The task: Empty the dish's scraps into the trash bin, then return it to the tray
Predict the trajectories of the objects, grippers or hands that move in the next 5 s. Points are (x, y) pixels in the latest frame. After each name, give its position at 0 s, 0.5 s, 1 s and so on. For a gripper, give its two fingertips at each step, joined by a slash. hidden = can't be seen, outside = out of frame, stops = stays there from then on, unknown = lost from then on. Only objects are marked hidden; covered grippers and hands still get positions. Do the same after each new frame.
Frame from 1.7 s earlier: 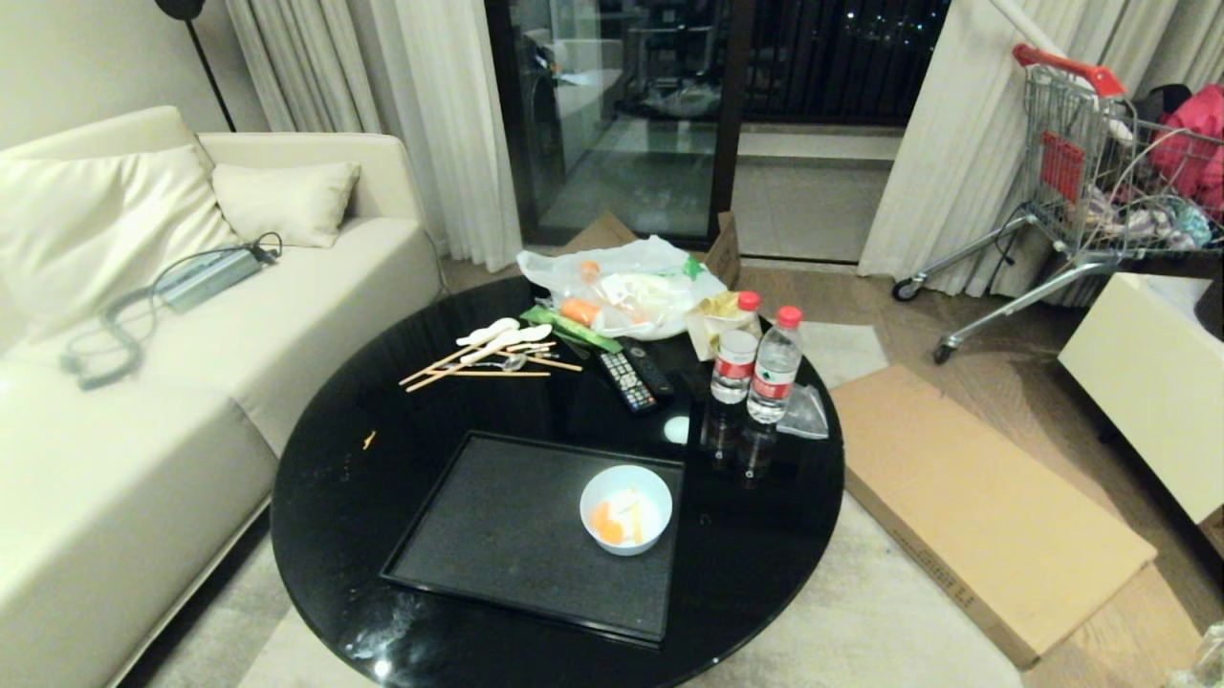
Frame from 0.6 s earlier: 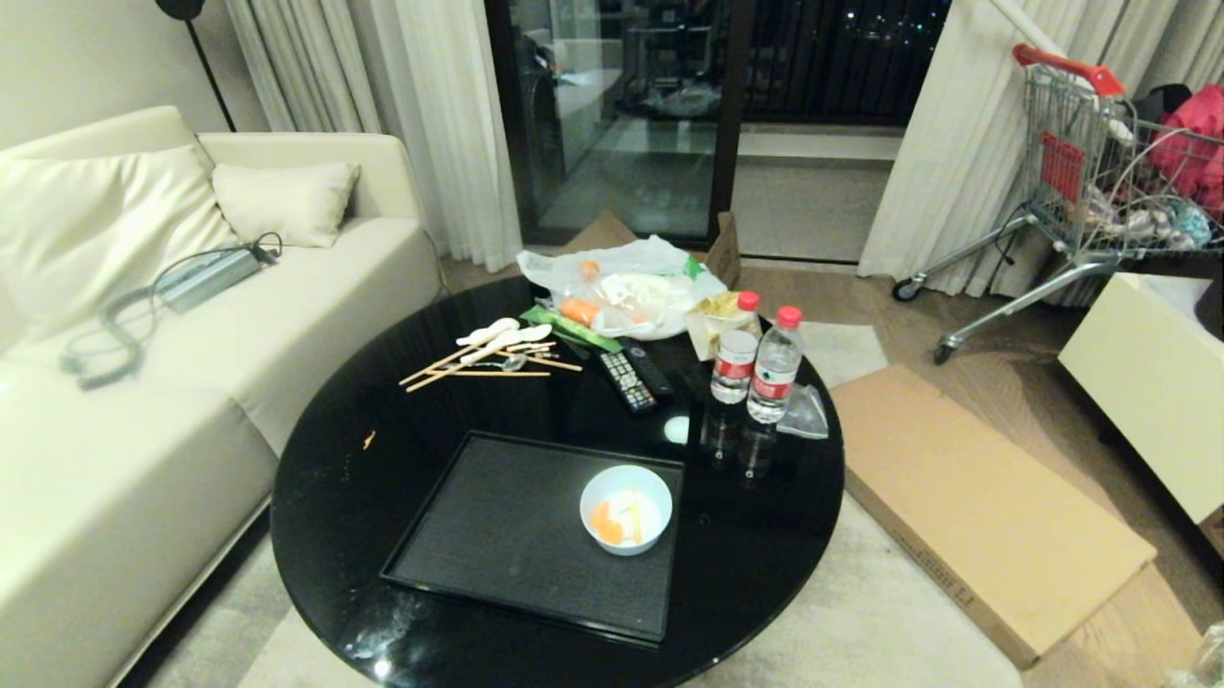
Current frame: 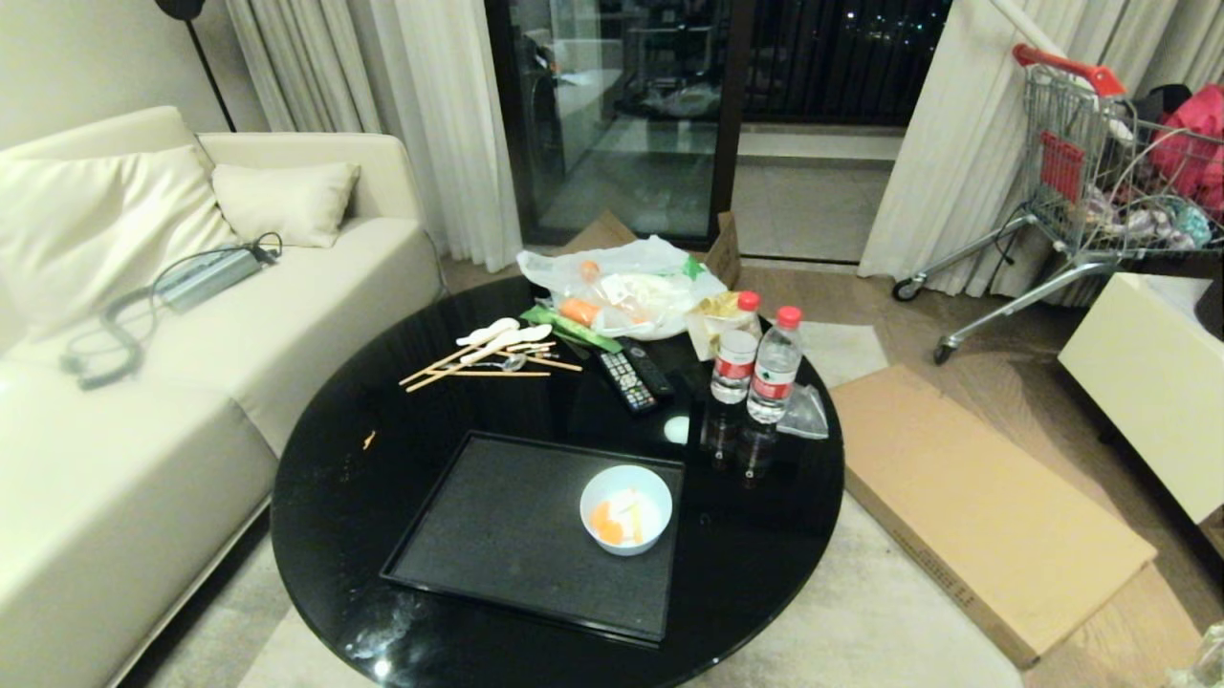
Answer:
robot's right gripper: outside outside (1193, 591)/(1194, 588) (883, 406)/(884, 404) (699, 371)/(701, 370) (682, 427)/(683, 427) (689, 479)/(694, 479) (662, 499)/(713, 498) (636, 503)/(702, 500) (631, 510)/(703, 506) (636, 517)/(695, 512)

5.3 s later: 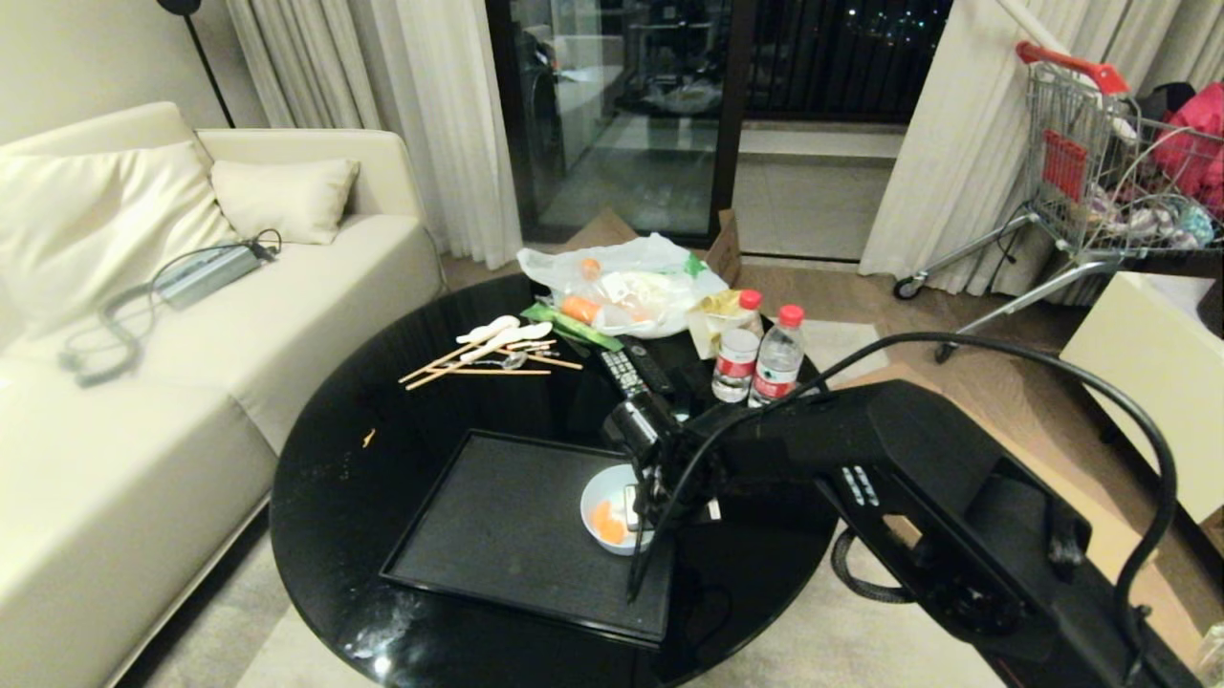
light blue bowl: (625, 508) (621, 515) (629, 508) (664, 486) (742, 459) (876, 462) (973, 521) (1025, 585) (1050, 635) (1053, 638) (1048, 628)
orange and white food scraps: (618, 518) (610, 521) (621, 518) (655, 496) (731, 467) (861, 470) (947, 527) (990, 594) (1010, 641) (1013, 643) (1008, 633)
robot's right gripper: (646, 515)/(678, 512) (659, 516)/(662, 515) (667, 501)/(669, 501) (707, 482)/(709, 483) (784, 465)/(787, 466) (927, 475)/(930, 476) (1031, 539)/(1035, 541) (1080, 609)/(1084, 611) (1112, 662)/(1117, 664) (1114, 664)/(1118, 666) (1106, 652)/(1110, 654)

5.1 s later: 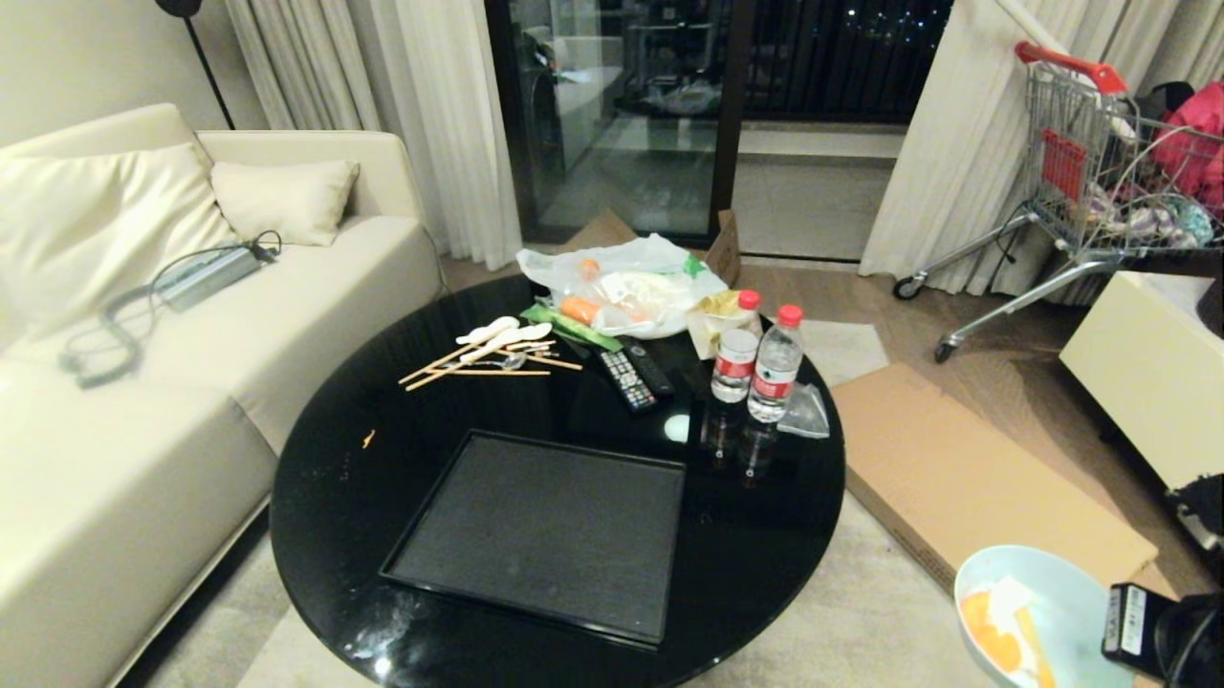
light blue bowl: (1046, 625) (1040, 623) (1037, 623) (1034, 612) (1031, 593) (1036, 598) (1043, 599) stops
orange and white food scraps: (1006, 631) (1000, 629) (998, 629) (997, 619) (993, 602) (999, 606) (1006, 608) stops
robot's right gripper: (1104, 648)/(1107, 650) (1099, 646)/(1103, 648) (1094, 647)/(1098, 648) (1091, 634)/(1095, 635) (1087, 612)/(1091, 613) (1093, 620)/(1097, 621) (1105, 619)/(1109, 621) stops

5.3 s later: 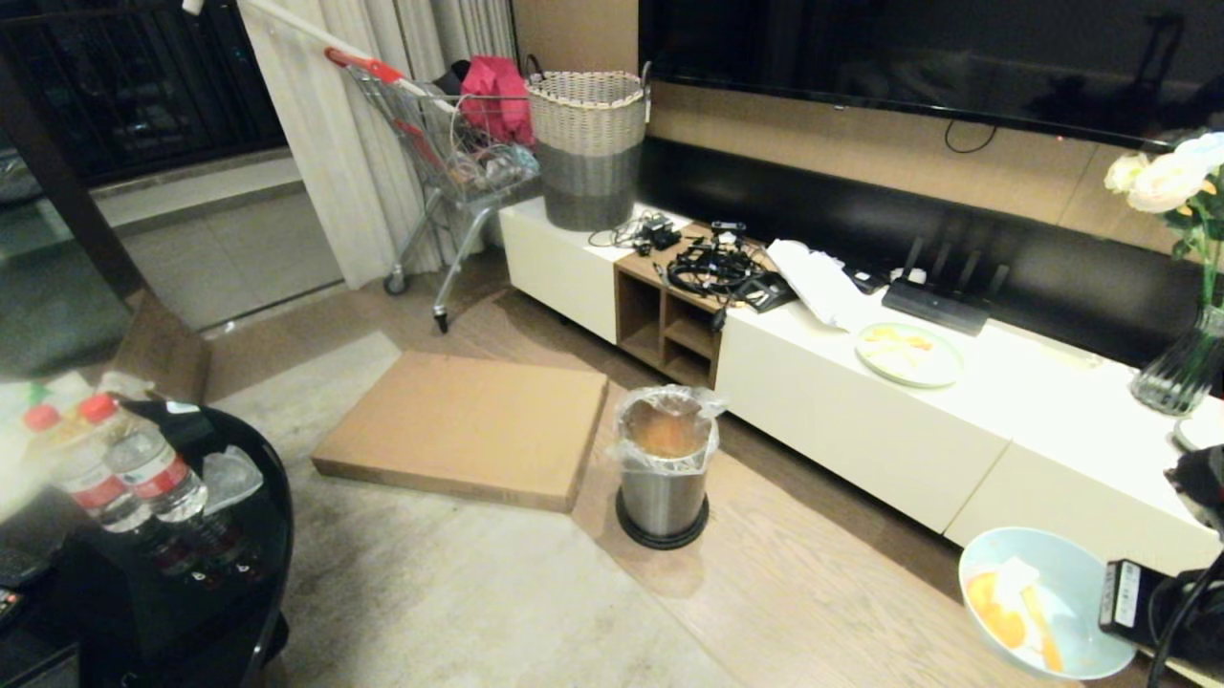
light blue bowl: (1048, 604) (1048, 606) (1045, 606) (1044, 606) (1044, 604) (1046, 604) (1046, 602) (1037, 570) (983, 516) (916, 466) (862, 415)
orange and white food scraps: (1012, 612) (1012, 613) (1009, 613) (1008, 613) (1008, 612) (1012, 610) (1012, 610) (1003, 578) (952, 526) (894, 476) (842, 426)
robot's right gripper: (1109, 624)/(1113, 626) (1108, 626)/(1112, 628) (1106, 626)/(1110, 627) (1106, 626)/(1110, 628) (1106, 623)/(1110, 625) (1109, 622)/(1113, 624) (1109, 622)/(1113, 623) (1099, 586)/(1103, 588) (1039, 526)/(1043, 527) (967, 470)/(970, 471) (916, 427)/(919, 427)

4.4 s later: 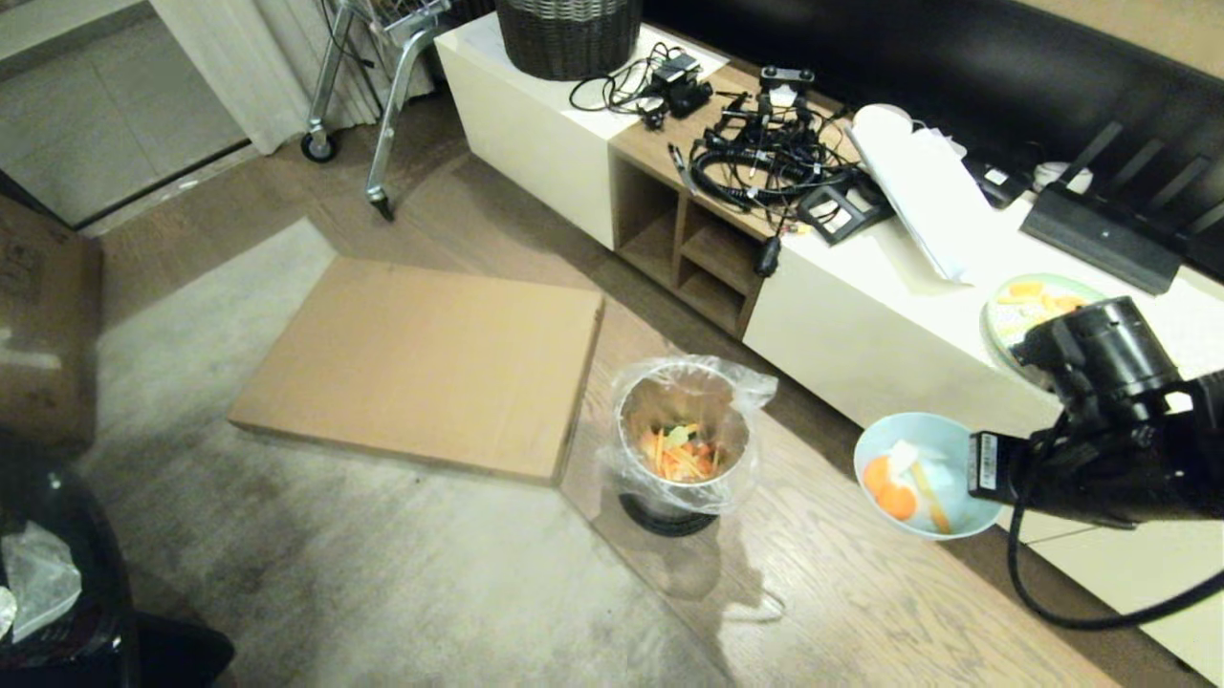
light blue bowl: (928, 476) (871, 425) (826, 376) (783, 341) (751, 302) (722, 297) (699, 310) (676, 325) (681, 339) (676, 334) (665, 322)
orange and white food scraps: (905, 485) (850, 436) (809, 386) (770, 349) (741, 308) (712, 300) (690, 312) (666, 328) (668, 344) (665, 347) (657, 345)
robot's right gripper: (982, 483)/(985, 484) (923, 434)/(925, 435) (873, 382)/(876, 383) (828, 341)/(830, 341) (792, 286)/(795, 286) (763, 272)/(766, 271) (742, 285)/(745, 284) (713, 291)/(715, 289) (709, 312)/(711, 311) (708, 282)/(710, 280) (687, 280)/(689, 278)

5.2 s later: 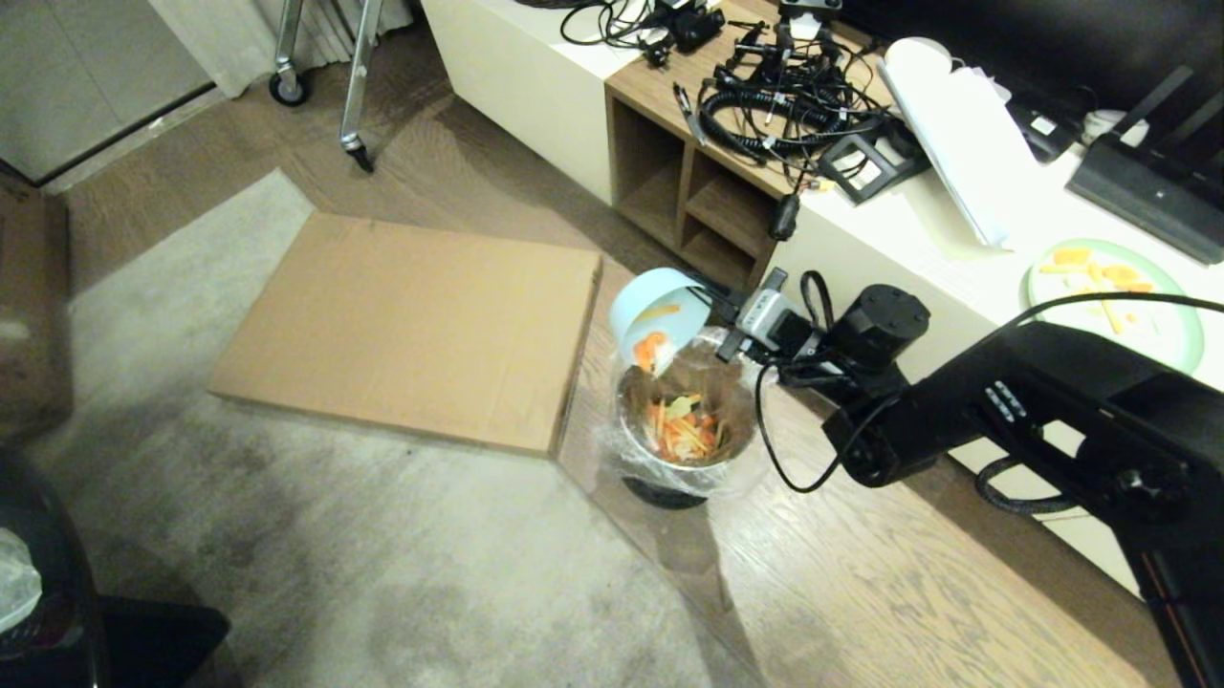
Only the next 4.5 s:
light blue bowl: (660, 317) (666, 306) (660, 269) (661, 253) (661, 237) (666, 231) (690, 265) (750, 274) (829, 302) (903, 359)
orange and white food scraps: (654, 344) (659, 336) (652, 306) (660, 348) (669, 390) (675, 424) stops
robot's right gripper: (686, 277)/(688, 275) (694, 273)/(696, 271) (687, 228)/(689, 225) (691, 198)/(693, 196) (693, 183)/(694, 180) (696, 182)/(697, 179) (721, 229)/(723, 227) (784, 239)/(786, 237) (878, 283)/(881, 282) (970, 363)/(974, 363)

